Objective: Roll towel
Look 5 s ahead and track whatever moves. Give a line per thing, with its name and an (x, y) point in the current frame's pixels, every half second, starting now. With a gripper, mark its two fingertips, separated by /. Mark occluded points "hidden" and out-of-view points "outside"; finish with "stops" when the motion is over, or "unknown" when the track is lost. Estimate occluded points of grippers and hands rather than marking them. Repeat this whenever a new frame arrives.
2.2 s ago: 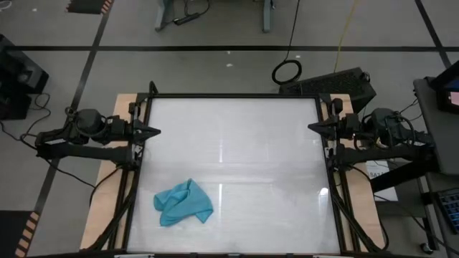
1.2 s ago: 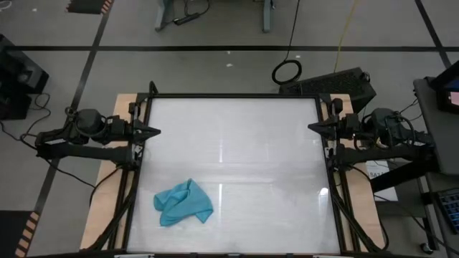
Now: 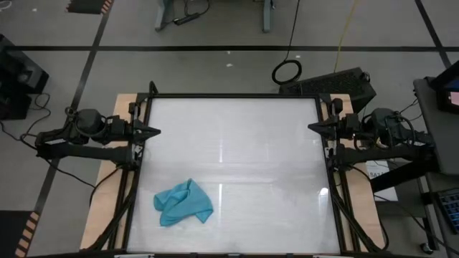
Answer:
robot's right gripper: (308, 126)/(308, 126) (308, 126)/(308, 126) (308, 126)/(308, 126) (308, 126)/(308, 126) (308, 126)/(308, 126) (308, 126)/(308, 126) (308, 126)/(308, 126) (308, 126)/(308, 126) (308, 126)/(308, 126) (306, 120)/(306, 120) (259, 144)/(259, 144)

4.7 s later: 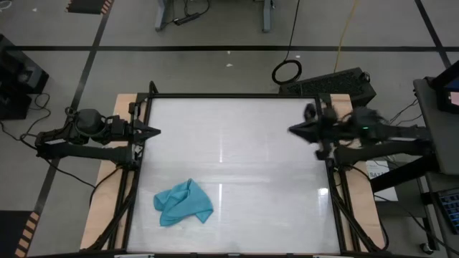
blue towel: (184, 203) (184, 203) (184, 203) (184, 203) (184, 203) (184, 203) (189, 200) (207, 195) (230, 189) (238, 185) (239, 180)
robot's left gripper: (161, 131)/(161, 132) (161, 131)/(161, 132) (161, 131)/(161, 132) (161, 131)/(161, 132) (161, 131)/(161, 132) (161, 131)/(161, 132) (161, 131)/(161, 132) (160, 131)/(160, 132) (187, 142)/(186, 143) (224, 170)/(223, 176) (234, 176)/(234, 188)
robot's right gripper: (287, 130)/(287, 130) (247, 152)/(247, 152) (234, 184)/(234, 182) (218, 214)/(214, 203) (211, 213)/(209, 203) (209, 206)/(208, 202) (217, 198)/(217, 198) (230, 185)/(230, 185) (242, 167)/(242, 167) (247, 160)/(247, 160) (247, 153)/(247, 153)

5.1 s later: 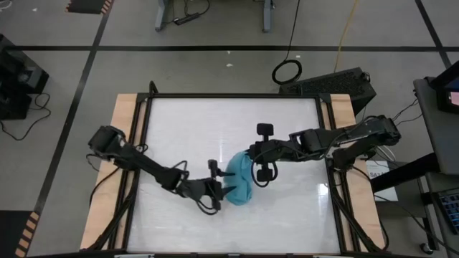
blue towel: (239, 178) (237, 171) (237, 168) (237, 168) (235, 166) (235, 166) (233, 175) (231, 183) stops
robot's left gripper: (237, 175)/(238, 187) (237, 159)/(239, 163) (236, 162)/(236, 162) (236, 162)/(241, 171) (233, 154)/(236, 159) (232, 156)/(232, 156) (221, 151)/(221, 151) (212, 177)/(212, 177) (211, 184)/(211, 184) (212, 179)/(212, 179) (212, 180)/(212, 180)
robot's right gripper: (246, 152)/(246, 152) (245, 153)/(245, 153) (247, 155)/(247, 155) (246, 155)/(246, 155) (247, 161)/(247, 161) (249, 163)/(249, 163) (265, 168)/(265, 168) (269, 179)/(267, 172) (255, 211)/(253, 201) (244, 216)/(242, 210) (238, 206)/(237, 201)

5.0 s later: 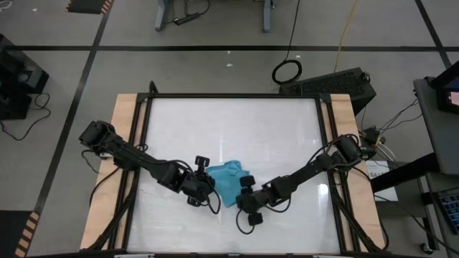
blue towel: (229, 183) (229, 183) (230, 183) (232, 182) (232, 182) (232, 182) (232, 182) (232, 182) (228, 184) (233, 218) (233, 186)
robot's left gripper: (212, 180)/(212, 180) (212, 182)/(212, 182) (211, 182)/(211, 182) (210, 184)/(209, 190) (205, 180)/(204, 187) (209, 178)/(208, 185) (209, 179)/(209, 179) (207, 178)/(207, 178) (201, 174)/(201, 175) (188, 183)/(188, 184) (201, 145)/(201, 145)
robot's right gripper: (238, 206)/(237, 201) (237, 202)/(237, 199) (244, 202)/(244, 202) (252, 201)/(252, 201) (251, 201)/(251, 201) (251, 201)/(251, 201) (251, 202)/(251, 202) (252, 202)/(252, 202) (258, 205)/(258, 205) (283, 211)/(283, 211) (273, 161)/(273, 161)

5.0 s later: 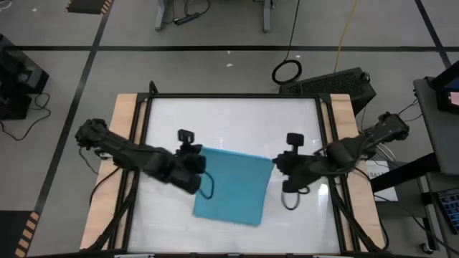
blue towel: (233, 186) (235, 178) (235, 180) (234, 181) (234, 182) (233, 183) (233, 183) (232, 183) (232, 183) (232, 181) (232, 175)
robot's left gripper: (201, 145)/(201, 145) (204, 155)/(204, 156) (205, 175)/(205, 175) (205, 186)/(205, 186) (203, 188)/(203, 189) (202, 190)/(202, 190) (198, 187)/(197, 190) (193, 180)/(190, 187) (217, 183)/(216, 190) (220, 174)/(219, 181) (225, 154)/(222, 159)
robot's right gripper: (273, 161)/(273, 161) (267, 174)/(267, 174) (261, 188)/(261, 188) (261, 194)/(261, 194) (261, 205)/(261, 205) (262, 210)/(260, 205) (261, 211)/(259, 204) (265, 197)/(264, 191) (261, 172)/(261, 166) (260, 183)/(260, 176) (250, 213)/(249, 207)

